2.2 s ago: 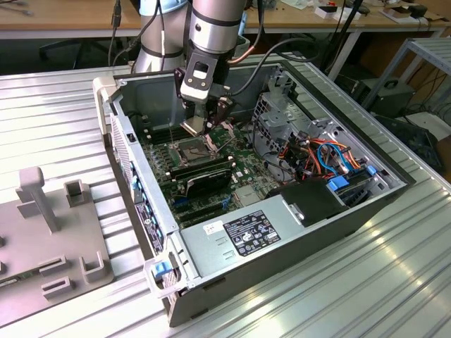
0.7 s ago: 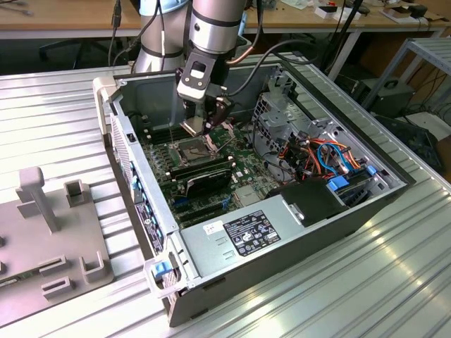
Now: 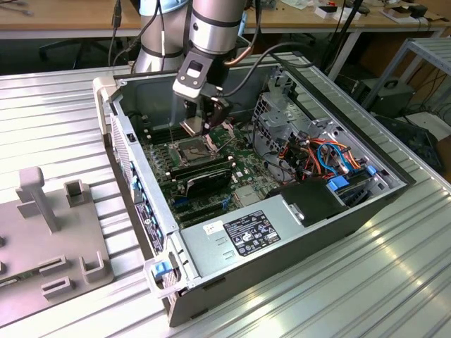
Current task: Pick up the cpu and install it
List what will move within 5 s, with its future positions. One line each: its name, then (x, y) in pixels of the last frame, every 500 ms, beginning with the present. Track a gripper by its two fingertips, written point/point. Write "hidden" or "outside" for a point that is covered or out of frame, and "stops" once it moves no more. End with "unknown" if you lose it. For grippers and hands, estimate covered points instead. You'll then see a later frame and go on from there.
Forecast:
square silver CPU: (193, 126) (193, 126) (193, 126) (193, 126) (193, 127) (193, 130) (193, 133) (193, 134) (193, 137) stops
gripper: (205, 132)/(192, 119) (204, 132)/(192, 119) (203, 133)/(193, 119) (202, 134)/(193, 120) (202, 134)/(193, 120) (203, 136)/(194, 122) (202, 140)/(193, 126) (202, 141)/(193, 127) (202, 143)/(193, 129) stops

